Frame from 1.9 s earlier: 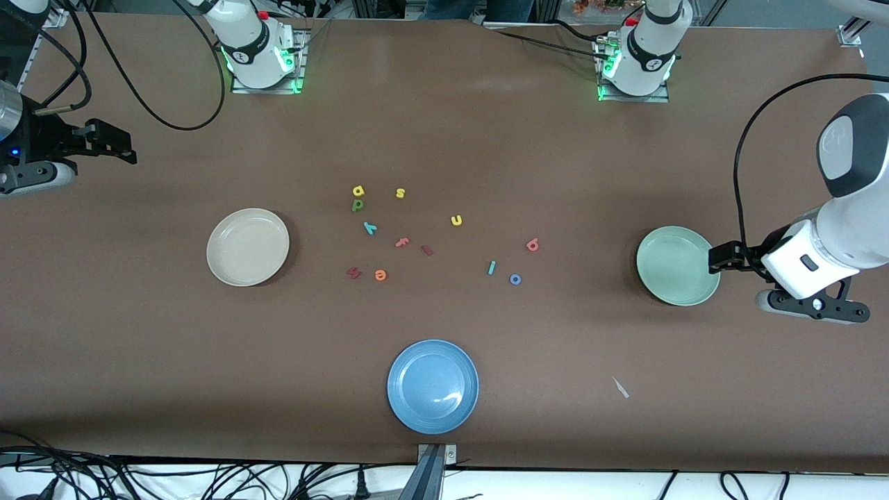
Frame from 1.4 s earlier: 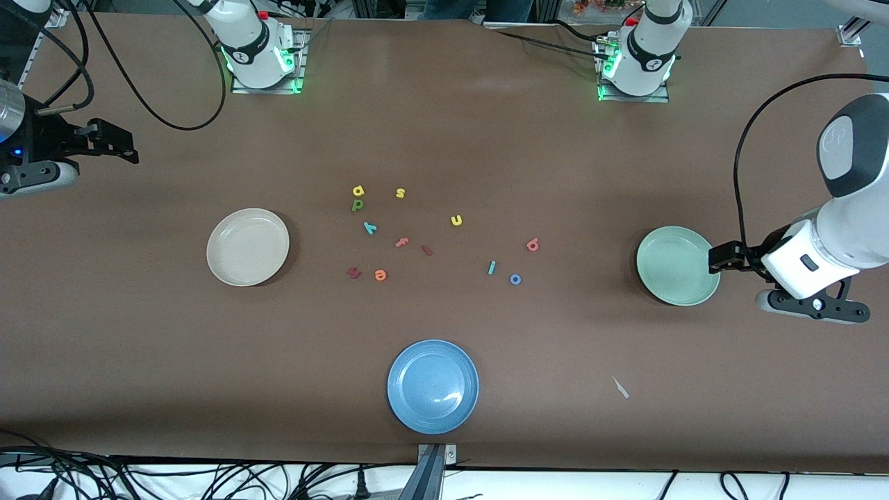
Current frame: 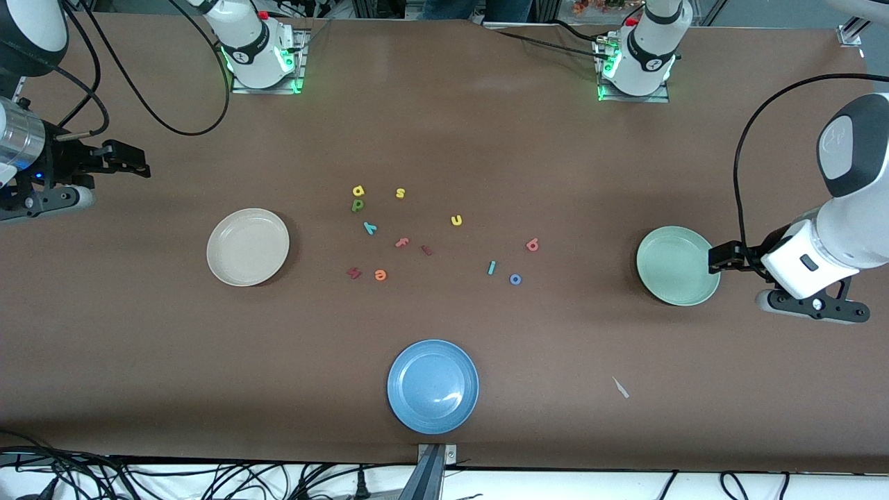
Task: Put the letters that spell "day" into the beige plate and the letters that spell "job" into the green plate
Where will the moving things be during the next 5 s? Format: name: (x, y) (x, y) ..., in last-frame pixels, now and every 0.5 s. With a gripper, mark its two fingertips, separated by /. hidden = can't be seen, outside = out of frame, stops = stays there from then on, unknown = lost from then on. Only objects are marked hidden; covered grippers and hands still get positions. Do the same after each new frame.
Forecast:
robot's left gripper: (712, 268)/(764, 276) (709, 267)/(762, 276) (709, 267)/(762, 276) (707, 267)/(760, 276) (711, 268)/(763, 276) (712, 268)/(765, 276) (711, 268)/(763, 276) (709, 267)/(761, 276) (706, 268)/(758, 275) (693, 260)/(742, 267) (597, 235)/(637, 240)
robot's right gripper: (96, 183)/(147, 173) (104, 184)/(154, 176) (108, 189)/(157, 181) (110, 197)/(158, 189) (112, 199)/(161, 190) (112, 199)/(161, 191) (112, 202)/(161, 193) (112, 202)/(161, 193) (119, 204)/(168, 195) (178, 218)/(225, 211) (248, 223)/(291, 216)

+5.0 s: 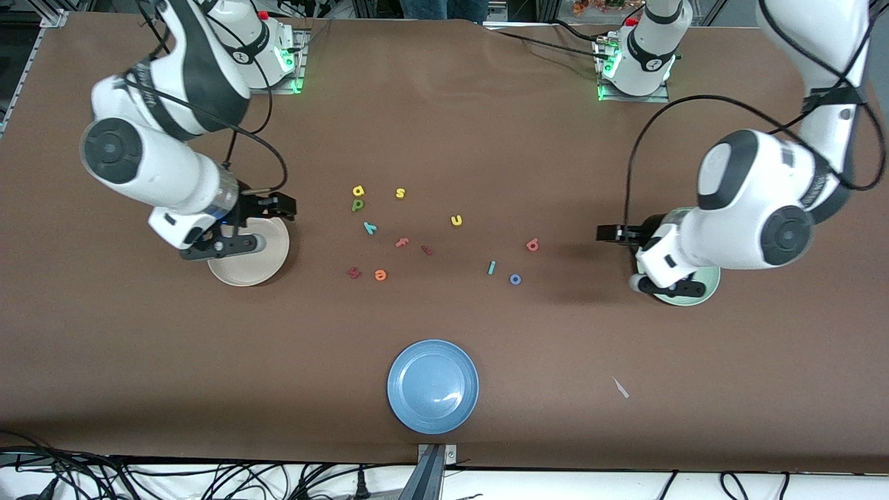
red letter b: (532, 244) (532, 244) (532, 244) hidden hidden hidden hidden hidden hidden hidden (675, 260)
robot's left gripper: (597, 235)/(637, 240) (541, 236)/(576, 232) (517, 232)/(548, 223) (522, 243)/(548, 234) (524, 242)/(542, 236) (524, 245)/(542, 239) (527, 245)/(539, 241) (530, 250)/(542, 247) (600, 264)/(614, 261) (672, 253)/(686, 254) (657, 256)/(688, 258)
robot's right gripper: (249, 223)/(292, 216) (303, 213)/(342, 204) (332, 199)/(368, 190) (344, 194)/(376, 183) (348, 192)/(380, 180) (339, 196)/(368, 185) (342, 198)/(369, 186) (347, 198)/(370, 187) (349, 198)/(368, 188) (355, 196)/(364, 191) (332, 203)/(342, 199)

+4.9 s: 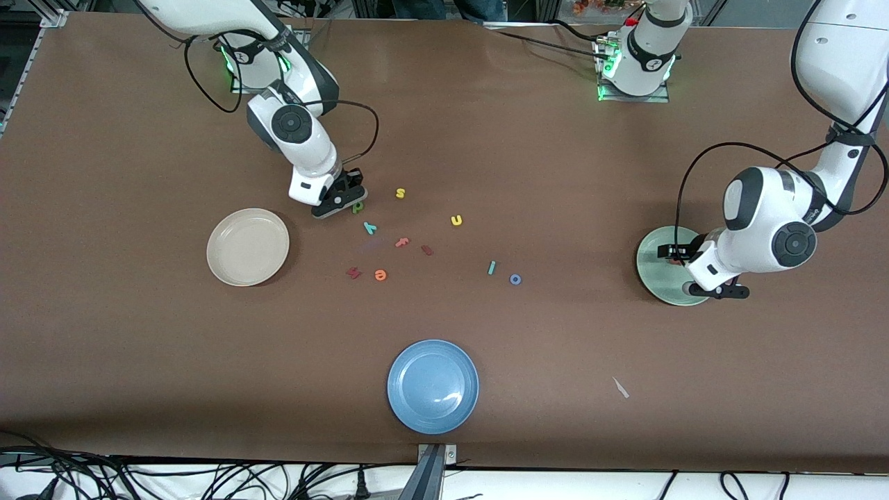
robot's left gripper: (662, 254)/(688, 256) (591, 270)/(628, 264) (534, 271)/(568, 259) (526, 276)/(558, 261) (508, 279)/(534, 260) (510, 285)/(533, 267) (502, 282)/(521, 267) (507, 280)/(514, 274) (511, 283)/(519, 278) (550, 285)/(558, 280) (647, 273)/(657, 271)
robot's right gripper: (339, 203)/(349, 198) (280, 214)/(291, 207) (223, 231)/(235, 221) (222, 236)/(245, 218) (297, 224)/(323, 211) (335, 211)/(361, 205) (343, 209)/(369, 204) (347, 211)/(368, 207) (350, 210)/(367, 207) (353, 210)/(364, 208) (349, 209)/(359, 207)

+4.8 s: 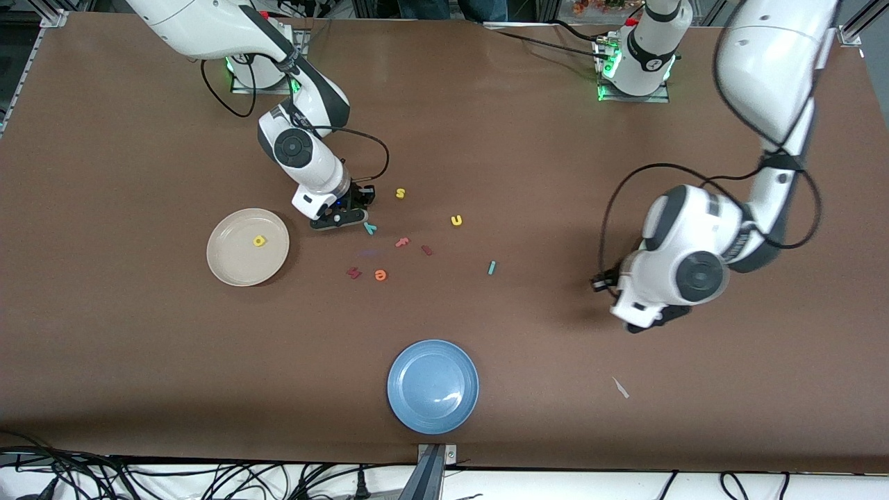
robot's left gripper: (602, 276)/(612, 272) (673, 262)/(683, 260) (659, 257)/(670, 256) (626, 268)/(663, 263) (525, 262)/(563, 255) (484, 268)/(518, 265) (476, 262)/(504, 261) (481, 264)/(498, 263) (493, 265)/(495, 264) (547, 266)/(550, 266) (663, 259)/(666, 259)
robot's right gripper: (354, 209)/(364, 207) (323, 212)/(333, 210) (245, 234)/(256, 229) (237, 236)/(254, 228) (236, 237)/(255, 228) (251, 249)/(273, 237) (264, 247)/(287, 235) (327, 243)/(351, 232) (363, 230)/(387, 219) stops

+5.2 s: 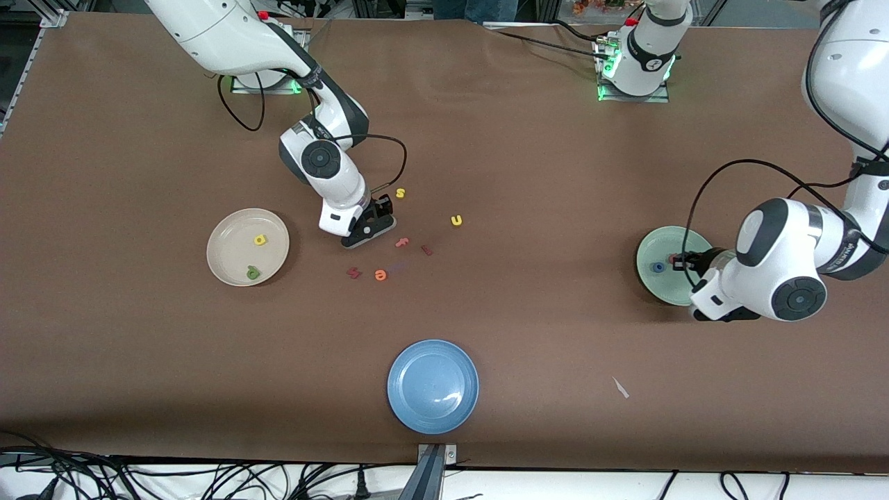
robot's left gripper: (684, 255)/(687, 255) (706, 254)/(711, 254) (696, 275)/(725, 275) (706, 300)/(756, 302) (704, 301)/(757, 304) (687, 298)/(739, 303) (663, 292)/(711, 297) (667, 292)/(717, 296) (670, 298)/(725, 305) (676, 292)/(730, 300) (684, 293)/(739, 300)
robot's right gripper: (363, 231)/(383, 221) (367, 230)/(380, 224) (366, 232)/(374, 228) (306, 247)/(314, 243) (231, 256)/(239, 250) (210, 255)/(222, 246) (196, 268)/(229, 246) (170, 252)/(210, 237) (119, 217)/(168, 204) (104, 195)/(155, 187) (97, 190)/(150, 181)

